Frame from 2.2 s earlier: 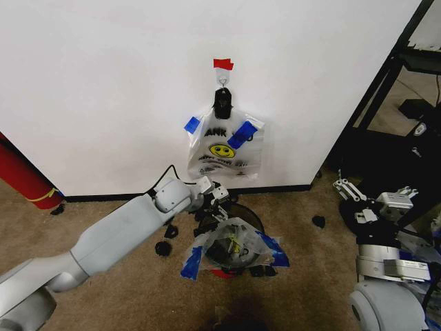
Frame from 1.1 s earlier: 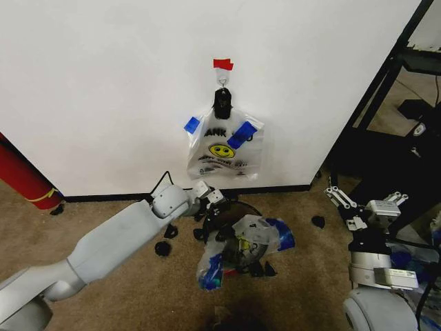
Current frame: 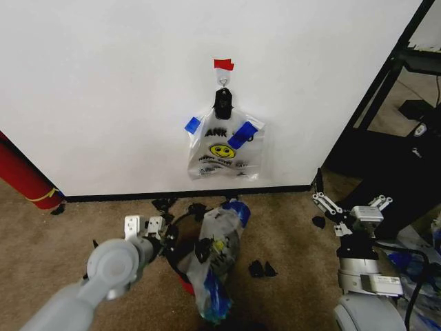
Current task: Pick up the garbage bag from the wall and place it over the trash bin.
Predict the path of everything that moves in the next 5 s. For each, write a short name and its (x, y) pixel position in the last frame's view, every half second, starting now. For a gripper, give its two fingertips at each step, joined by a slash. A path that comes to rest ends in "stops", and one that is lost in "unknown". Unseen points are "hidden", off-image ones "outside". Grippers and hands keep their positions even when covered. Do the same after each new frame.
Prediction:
clear plastic bag with blue tape: (217, 255) (227, 261) (235, 257) (240, 253) (243, 252) (243, 252) (243, 252) (243, 251) (241, 250) (239, 248) (236, 244)
black mesh trash bin with red base: (200, 252) (211, 257) (218, 252) (223, 248) stops
robot's left gripper: (176, 237)/(176, 237) (184, 247)/(184, 247) (191, 243)/(191, 243) (195, 241)/(200, 240) (183, 217)/(203, 216) (219, 202)/(248, 218) (221, 207)/(246, 223) (225, 215)/(239, 223) (226, 222)/(226, 222) (217, 226)/(217, 226) (205, 228)/(205, 228)
robot's right gripper: (366, 172)/(321, 173) (365, 181)/(320, 182) (354, 181)/(312, 184) (354, 182)/(312, 186) (354, 182)/(313, 186) (336, 197)/(302, 206) (318, 201)/(286, 214) (316, 201)/(283, 214) (313, 205)/(281, 218) (296, 221)/(269, 233) (293, 230)/(269, 240)

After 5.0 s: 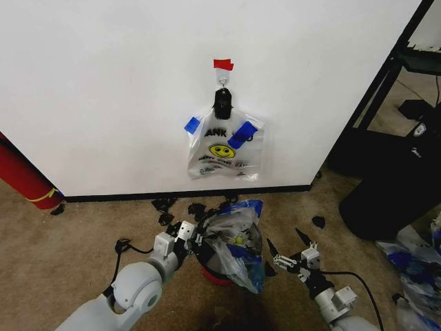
clear plastic bag with blue tape: (236, 244) (236, 243) (236, 243) (236, 242) (238, 244) (243, 243) (252, 236) (253, 224) (250, 219) (251, 220) (249, 225)
black mesh trash bin with red base: (225, 248) (225, 248) (225, 248) (225, 248) (226, 248) (231, 248) (246, 241) (257, 230) stops
robot's left gripper: (205, 228)/(205, 228) (205, 227)/(206, 227) (209, 225)/(209, 225) (206, 225)/(206, 226) (207, 227)/(207, 227) (210, 230)/(210, 230) (215, 225)/(215, 225) (204, 220)/(204, 220) (203, 225)/(203, 225) (193, 207)/(201, 212) (199, 197)/(217, 217)
robot's right gripper: (293, 230)/(269, 240) (279, 234)/(258, 241) (268, 238)/(250, 241) (264, 239)/(246, 237) (258, 242)/(248, 241) (255, 239)/(254, 239) (274, 231)/(274, 231) (289, 216)/(289, 216) (289, 206)/(289, 206) (293, 209)/(293, 209) (285, 206)/(285, 206)

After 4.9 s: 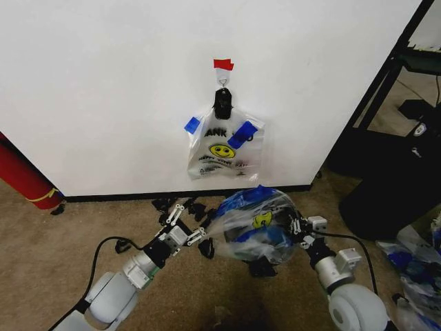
clear plastic bag with blue tape: (251, 225) (247, 226) (245, 228) (244, 230) (241, 235) (239, 242) (246, 235) (252, 226) (250, 223) (247, 222) (246, 222)
black mesh trash bin with red base: (259, 227) (254, 228) (251, 230) (248, 233) (246, 237) (243, 241) (251, 234) (257, 226) (255, 222) (252, 220) (252, 220)
robot's left gripper: (197, 196)/(213, 213) (200, 202)/(217, 223) (204, 203)/(215, 217) (211, 206)/(215, 212) (209, 205)/(209, 205) (200, 205)/(200, 205) (191, 202)/(195, 204) (202, 210)/(221, 226) (235, 234)/(249, 253) (246, 237)/(249, 241) (244, 233)/(244, 233)
robot's right gripper: (289, 208)/(289, 208) (281, 204)/(281, 204) (279, 205)/(279, 205) (276, 208)/(276, 208) (276, 210)/(276, 210) (269, 215)/(269, 215) (277, 211)/(277, 211) (287, 209)/(287, 209) (280, 205)/(280, 205) (278, 205)/(278, 205) (276, 204)/(276, 205)

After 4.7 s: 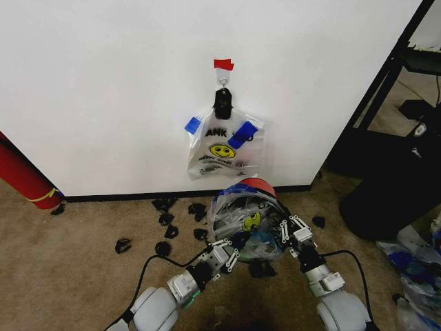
clear plastic bag with blue tape: (247, 222) (246, 221) (245, 222) (244, 222) (243, 223) (249, 221) (249, 223) (241, 223) (234, 223) (221, 233) (209, 242)
black mesh trash bin with red base: (251, 220) (252, 220) (251, 221) (249, 222) (248, 223) (253, 221) (252, 223) (245, 220) (238, 219) (226, 228) (213, 237)
robot's left gripper: (245, 234)/(248, 236) (247, 239)/(247, 239) (249, 273)/(249, 273) (227, 254)/(227, 254) (218, 253)/(219, 256) (220, 261)/(226, 285) (228, 230)/(249, 249) (236, 233)/(244, 236) (227, 234)/(227, 234) (223, 231)/(223, 231) (217, 223)/(217, 223)
robot's right gripper: (276, 205)/(276, 205) (280, 203)/(280, 203) (285, 203)/(285, 203) (284, 208)/(284, 208) (281, 210)/(281, 210) (289, 208)/(289, 208) (280, 207)/(280, 207) (272, 206)/(272, 206) (266, 207)/(266, 207) (249, 216)/(249, 216) (239, 224)/(238, 224)

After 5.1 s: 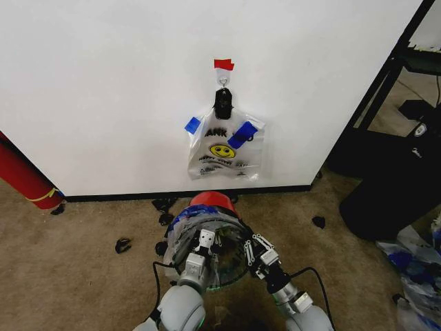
clear plastic bag with blue tape: (206, 244) (208, 243) (209, 241) (210, 240) (208, 237) (207, 235) (204, 235) (199, 241) (194, 243) (201, 234) (194, 244)
black mesh trash bin with red base: (211, 239) (213, 237) (215, 236) (217, 235) (215, 234) (213, 233) (210, 233) (204, 237) (198, 239) (205, 231) (198, 240)
robot's left gripper: (217, 222)/(217, 222) (217, 218)/(218, 218) (222, 215)/(222, 215) (222, 217)/(222, 217) (220, 217)/(220, 217) (228, 227)/(229, 228) (217, 216)/(218, 216) (207, 211)/(207, 211) (206, 209)/(206, 209) (209, 212)/(209, 212) (200, 205)/(200, 206)
robot's right gripper: (238, 224)/(238, 224) (238, 225)/(238, 225) (246, 220)/(246, 220) (243, 221)/(243, 221) (240, 223)/(240, 223) (244, 211)/(244, 211) (235, 217)/(235, 217) (227, 226)/(226, 226) (224, 225)/(224, 225) (232, 217)/(232, 217) (225, 228)/(225, 228)

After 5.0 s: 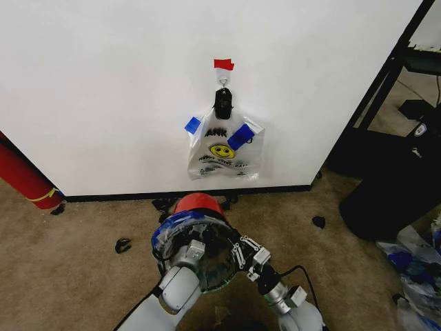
clear plastic bag with blue tape: (194, 244) (192, 250) (195, 248) (198, 246) (202, 244) (197, 238) (194, 231) (195, 224) (194, 223) (193, 230) (198, 224)
black mesh trash bin with red base: (198, 240) (197, 243) (200, 242) (204, 240) (207, 238) (201, 234) (197, 227) (199, 218) (198, 214) (195, 219) (200, 215)
robot's left gripper: (200, 205)/(200, 206) (208, 205)/(208, 205) (213, 216)/(213, 216) (207, 220)/(207, 220) (206, 220)/(206, 220) (205, 225)/(205, 225) (214, 219)/(214, 219) (209, 224)/(209, 224) (208, 232)/(208, 232) (207, 220)/(208, 220) (207, 221)/(207, 221)
robot's right gripper: (225, 228)/(225, 228) (222, 232)/(222, 232) (233, 217)/(233, 217) (232, 224)/(232, 224) (236, 228)/(236, 229) (233, 216)/(233, 216) (226, 213)/(226, 213) (225, 207)/(225, 207) (222, 205)/(222, 205) (220, 211)/(220, 211) (220, 211)/(220, 211)

